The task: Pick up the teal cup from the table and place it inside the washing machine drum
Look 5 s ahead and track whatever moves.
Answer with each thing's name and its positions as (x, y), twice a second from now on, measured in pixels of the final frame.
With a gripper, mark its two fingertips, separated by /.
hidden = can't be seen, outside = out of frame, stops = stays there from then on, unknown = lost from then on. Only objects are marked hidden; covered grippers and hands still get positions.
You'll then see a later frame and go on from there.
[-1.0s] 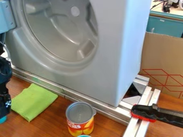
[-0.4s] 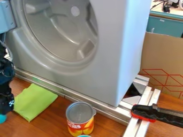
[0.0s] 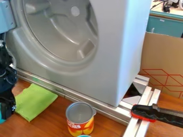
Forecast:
teal plastic cup: (0, 115) (0, 114) (0, 114) hidden hidden hidden (43, 52) (53, 51) (57, 53) (60, 50) (63, 47)
black robot gripper: (6, 118)/(0, 110) (4, 118)/(0, 110) (3, 118)/(0, 110) outside outside outside (47, 54)/(39, 47) (57, 55)/(49, 47) (61, 59)/(54, 51) (63, 55)/(56, 47) (68, 53)/(59, 45)

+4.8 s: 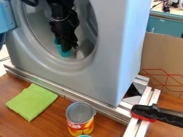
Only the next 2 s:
black robot gripper: (66, 51)/(59, 44) (70, 56)/(60, 45) (69, 56)/(55, 46) (52, 64)/(37, 54) (34, 72)/(19, 61)

